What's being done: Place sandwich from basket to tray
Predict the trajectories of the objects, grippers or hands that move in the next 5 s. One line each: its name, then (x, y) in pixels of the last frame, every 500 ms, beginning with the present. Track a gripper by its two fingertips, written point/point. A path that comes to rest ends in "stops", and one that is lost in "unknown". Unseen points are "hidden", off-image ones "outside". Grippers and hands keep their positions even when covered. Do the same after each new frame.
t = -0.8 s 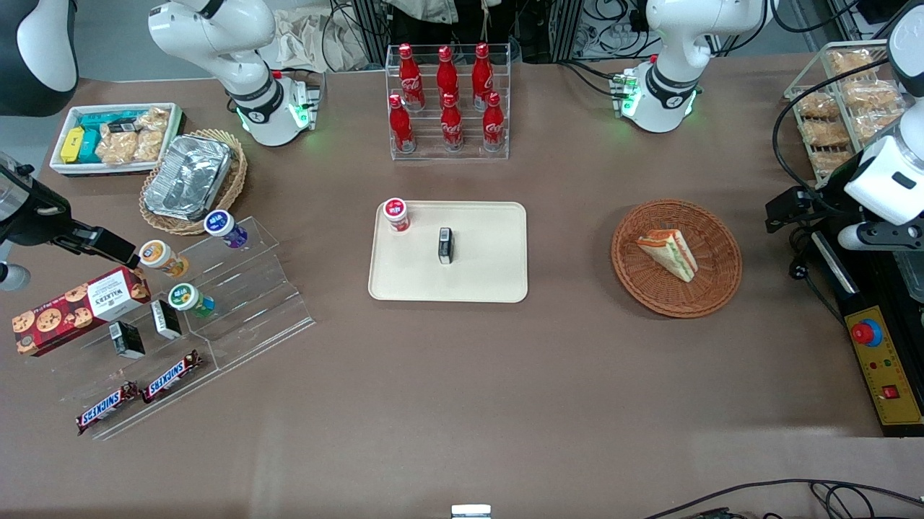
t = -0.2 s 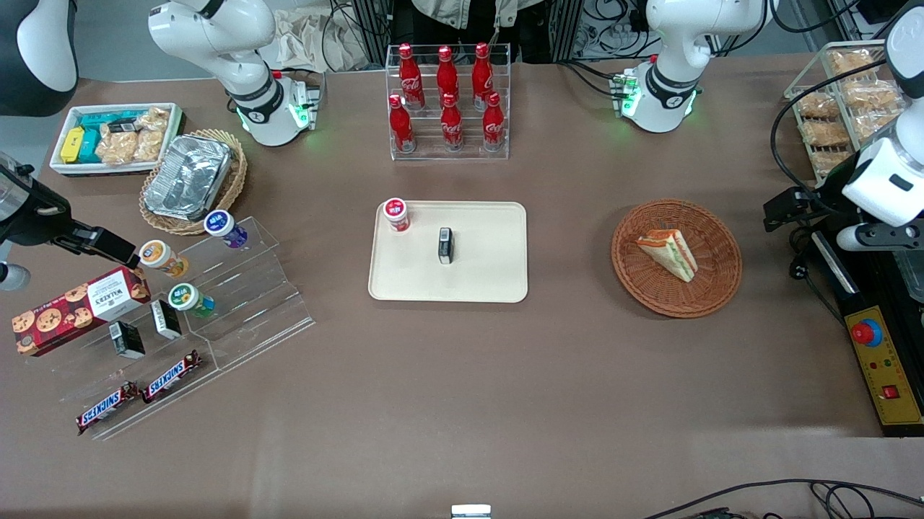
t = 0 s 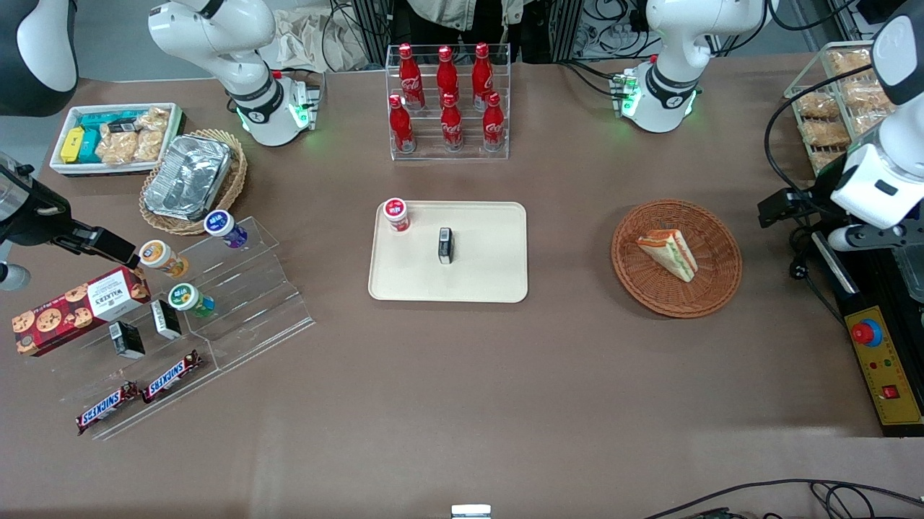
wrapped triangular sandwich: (668, 254) (668, 254) (668, 254) (668, 254) (668, 254) (668, 254) (668, 254) (674, 251) (686, 246) (703, 236) (732, 218)
gripper: (763, 223)/(817, 218) (750, 204)/(801, 199) (731, 194)/(775, 184) (722, 207)/(756, 185) (697, 227)/(722, 201) (674, 248)/(694, 220) (659, 258)/(678, 230) (662, 261)/(678, 239) (673, 251)/(679, 243) (720, 234)/(725, 229) (758, 205)/(765, 201)

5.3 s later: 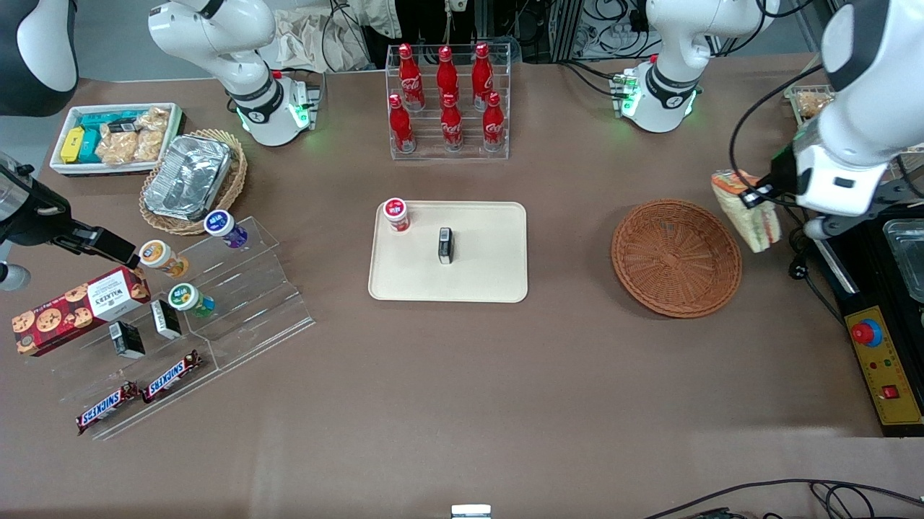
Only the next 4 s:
wrapped triangular sandwich: (746, 209) (666, 213) (569, 228) (519, 242) (510, 250) (505, 254) stops
gripper: (745, 205)/(752, 201) (659, 194)/(667, 192) (558, 207)/(565, 206) (512, 224)/(518, 224) (500, 232)/(506, 232) (497, 243)/(503, 244) (488, 246)/(514, 248) (540, 238)/(584, 234) (659, 231)/(706, 213)

